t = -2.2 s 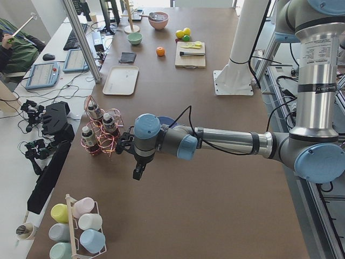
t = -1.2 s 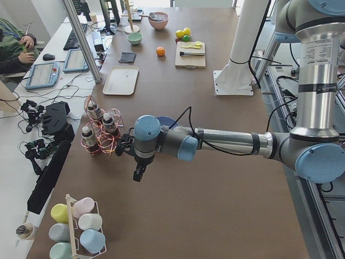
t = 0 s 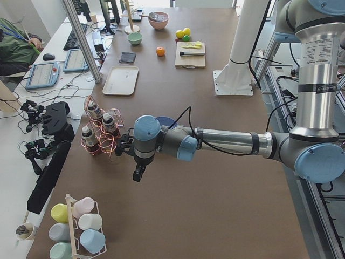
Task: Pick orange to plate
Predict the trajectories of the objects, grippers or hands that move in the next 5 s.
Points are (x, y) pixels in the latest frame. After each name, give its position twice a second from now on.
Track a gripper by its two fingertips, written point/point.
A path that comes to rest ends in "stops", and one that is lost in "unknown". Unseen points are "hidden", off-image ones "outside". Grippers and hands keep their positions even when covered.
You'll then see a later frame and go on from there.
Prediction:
robot's left gripper: (139, 178)/(146, 160) (138, 178)/(146, 160) (138, 178)/(146, 160) (138, 177)/(146, 160) (137, 173)/(145, 155) (131, 157)/(141, 142) (132, 145)/(140, 130) (139, 143)/(145, 128) (144, 147)/(149, 133) (150, 150)/(155, 136) (153, 152)/(157, 138)
robot's right gripper: (174, 3)/outside (174, 3)/outside (174, 3)/outside (174, 3)/outside (174, 3)/outside (171, 3)/outside (166, 7)/(166, 4) (161, 14)/(162, 10) (158, 18)/(159, 14) stops

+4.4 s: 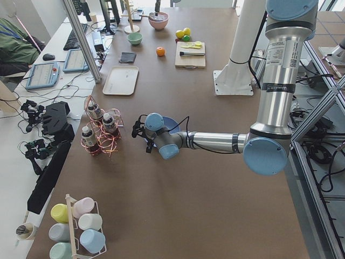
blue plate: (162, 132) (162, 131) (162, 131) (162, 129) (161, 123) (162, 108) (164, 88) (167, 80) (170, 77) (174, 74) (175, 76)
robot's left gripper: (149, 150)/(153, 136) (152, 152)/(156, 138) (155, 152)/(159, 138) (157, 147)/(158, 143) (156, 140)/(156, 139) (152, 121)/(153, 120) (158, 100)/(158, 100) (169, 85)/(169, 84) (173, 83)/(173, 83) (174, 85)/(174, 85) (176, 86)/(176, 86)
robot's right gripper: (157, 19)/(159, 15) (157, 19)/(159, 16) (157, 20)/(159, 16) (157, 19)/(159, 16) (157, 20)/(159, 17) (156, 23)/(158, 19) (154, 31)/(156, 26) (154, 42)/(156, 37) (158, 51)/(159, 46) (159, 55)/(160, 50) (158, 54)/(160, 49)

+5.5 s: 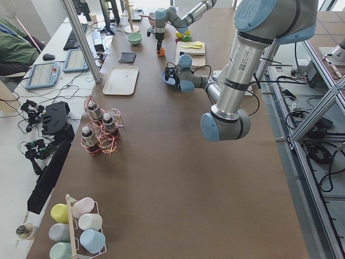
orange fruit: (161, 51) (161, 51) (161, 51) (160, 51) (159, 51) (163, 54) (172, 62) (176, 70) (175, 75) stops
robot's left gripper: (176, 87)/(176, 87) (176, 88)/(176, 87) (176, 88)/(176, 87) (173, 91)/(173, 83) (162, 94)/(166, 84) (156, 96)/(161, 87) (152, 105)/(159, 96) (145, 115)/(153, 106) (137, 128)/(147, 118) (131, 144)/(143, 133) (133, 164)/(146, 151)
robot's right gripper: (159, 56)/(160, 50) (159, 56)/(161, 50) (160, 56)/(161, 51) (159, 57)/(160, 52) (157, 55)/(159, 51) (161, 58)/(163, 54) (171, 68)/(172, 62) (174, 77)/(175, 71) (173, 81)/(174, 75) (172, 81)/(174, 73) (162, 56)/(165, 50)

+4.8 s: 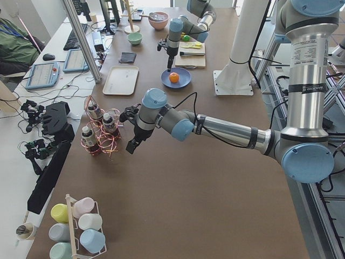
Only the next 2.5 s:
robot's left gripper: (131, 153)/(143, 142) (139, 173)/(151, 158) (147, 175)/(156, 158) (147, 178)/(156, 160) (147, 181)/(156, 163) (147, 181)/(156, 164)
robot's right gripper: (168, 72)/(170, 65) (157, 35)/(159, 30) (163, 11)/(163, 6) (170, 2)/outside (176, 1)/outside (175, 1)/outside

